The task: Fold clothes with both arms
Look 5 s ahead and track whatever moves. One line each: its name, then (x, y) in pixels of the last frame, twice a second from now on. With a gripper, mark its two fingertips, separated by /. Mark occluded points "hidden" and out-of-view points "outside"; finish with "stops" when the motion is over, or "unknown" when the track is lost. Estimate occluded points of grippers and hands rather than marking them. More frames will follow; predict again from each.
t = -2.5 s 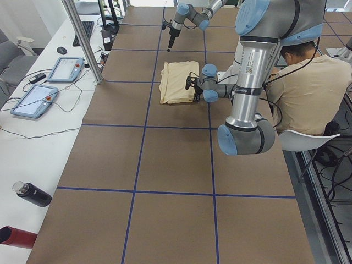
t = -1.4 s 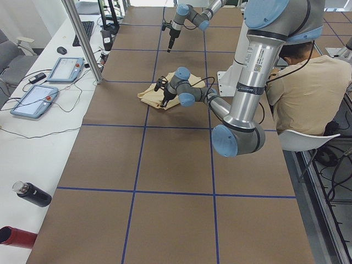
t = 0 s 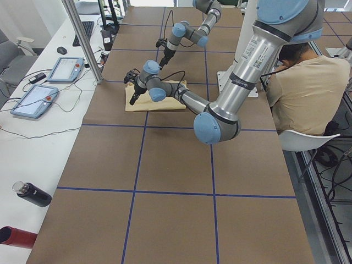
pale yellow shirt: (156, 96) (156, 96) (156, 96) (156, 96) (156, 96) (160, 93) (165, 89) (169, 86) stops
robot's right gripper: (161, 70)/(166, 65) (166, 79)/(170, 75) (170, 81)/(171, 79) (171, 82)/(172, 80) (171, 81)/(171, 81) (177, 72)/(177, 72) (183, 69)/(183, 69) (182, 73)/(184, 68) (186, 76)/(187, 68) (179, 73)/(178, 66) (183, 73)/(182, 64)

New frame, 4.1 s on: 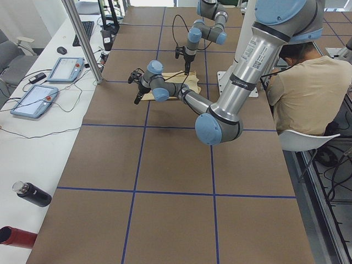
robot's right gripper: (186, 75)/(186, 67) (178, 73)/(177, 66) (185, 73)/(183, 65) (188, 76)/(185, 67) (189, 75)/(186, 67) (189, 73)/(186, 64) (188, 64)/(185, 56) (180, 62)/(177, 54) (165, 72)/(163, 62) (160, 74)/(159, 65) (157, 68)/(156, 58)

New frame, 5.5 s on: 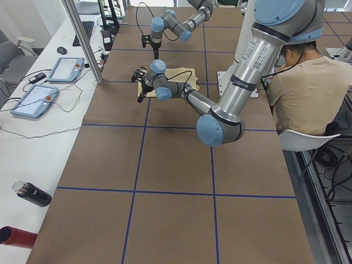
robot's left gripper: (139, 101)/(145, 92) (159, 96)/(163, 86) (183, 94)/(185, 83) (190, 96)/(191, 86) (193, 96)/(194, 89) (194, 95)/(195, 89) (194, 95)/(195, 91) stops
robot's right gripper: (156, 60)/(155, 50) (166, 53)/(166, 45) (176, 54)/(176, 48) (178, 57)/(178, 51) (179, 57)/(179, 51) (179, 58)/(179, 52) (180, 60)/(180, 54) (181, 63)/(182, 57) (185, 71)/(188, 65) (186, 78)/(190, 73) (187, 79)/(191, 74)

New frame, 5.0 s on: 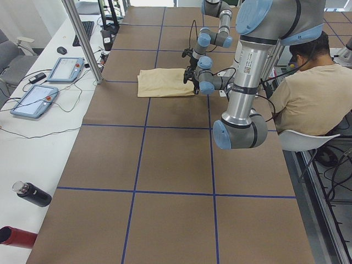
pale yellow shirt: (167, 82) (167, 82) (167, 82) (169, 81) (173, 80) (176, 80) (179, 80) (178, 80) (176, 80) stops
robot's left gripper: (194, 92)/(194, 92) (194, 92)/(194, 92) (194, 92)/(194, 92) (195, 90)/(195, 90) (202, 80)/(202, 80) (212, 74)/(212, 73) (198, 76)/(198, 76) (177, 78)/(177, 78) (166, 83)/(166, 83) (159, 88)/(163, 81) (152, 92)/(159, 83)
robot's right gripper: (187, 79)/(190, 75) (187, 78)/(190, 75) (188, 77)/(188, 77) (188, 76)/(188, 75) (198, 68)/(198, 68) (206, 61)/(206, 61) (190, 64)/(190, 63) (177, 63)/(177, 63) (168, 65)/(169, 65) (162, 67)/(165, 63) (167, 70)/(172, 63)

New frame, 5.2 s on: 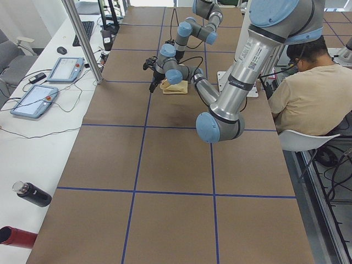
robot's left gripper: (152, 92)/(158, 84) (152, 92)/(158, 83) (153, 92)/(159, 83) (153, 92)/(160, 83) (157, 92)/(164, 83) (163, 94)/(170, 85) (152, 109)/(161, 99) (139, 156)/(150, 142) (143, 190)/(154, 172) (152, 198)/(161, 178) (158, 201)/(165, 180)
robot's right gripper: (172, 73)/(177, 66) (176, 80)/(180, 72) (160, 78)/(163, 72) (146, 72)/(150, 66) (148, 56)/(151, 48) (156, 30)/(156, 23) (168, 9)/(167, 4) (177, 5)/outside (183, 5)/(183, 0) stops

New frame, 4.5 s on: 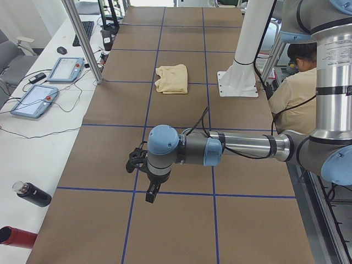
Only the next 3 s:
robot's left gripper: (152, 198)/(161, 178) (158, 201)/(165, 180) (163, 200)/(169, 180) stops

